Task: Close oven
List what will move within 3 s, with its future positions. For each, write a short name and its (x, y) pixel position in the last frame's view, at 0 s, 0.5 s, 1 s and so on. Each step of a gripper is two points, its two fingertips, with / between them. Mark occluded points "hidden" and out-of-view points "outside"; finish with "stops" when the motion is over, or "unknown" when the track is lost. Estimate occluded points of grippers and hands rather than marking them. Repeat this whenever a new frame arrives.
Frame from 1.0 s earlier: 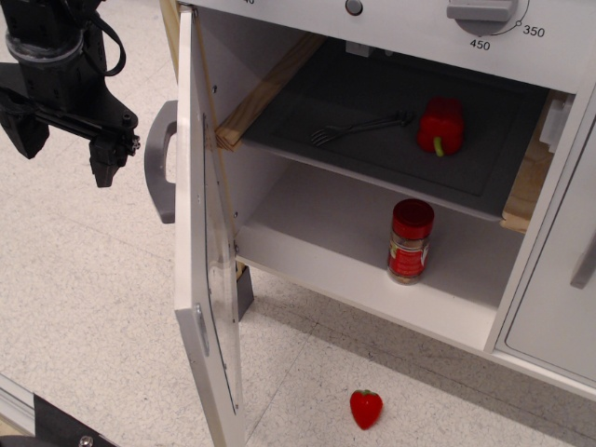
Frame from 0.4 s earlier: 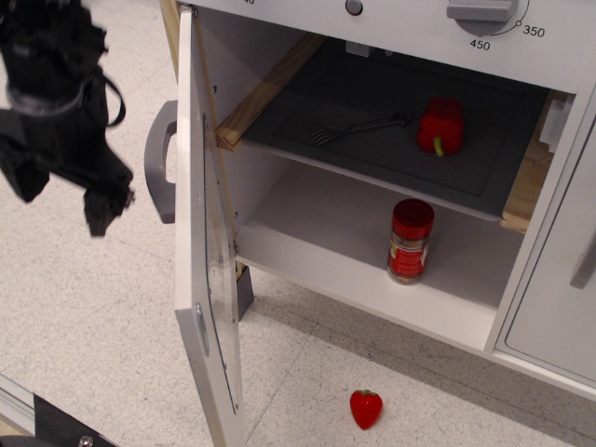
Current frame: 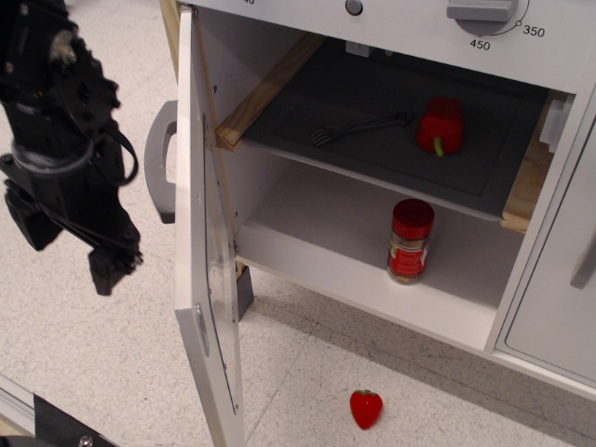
white oven door with window: (206, 259) (222, 261) (259, 251) (313, 232) (351, 199) (365, 180) (367, 176)
black robot gripper: (39, 249)/(103, 294) (101, 271)/(166, 315) (168, 267)/(234, 306) (253, 246)/(321, 279) (330, 205)/(399, 232) (370, 185)/(438, 209) (348, 184)/(416, 207)

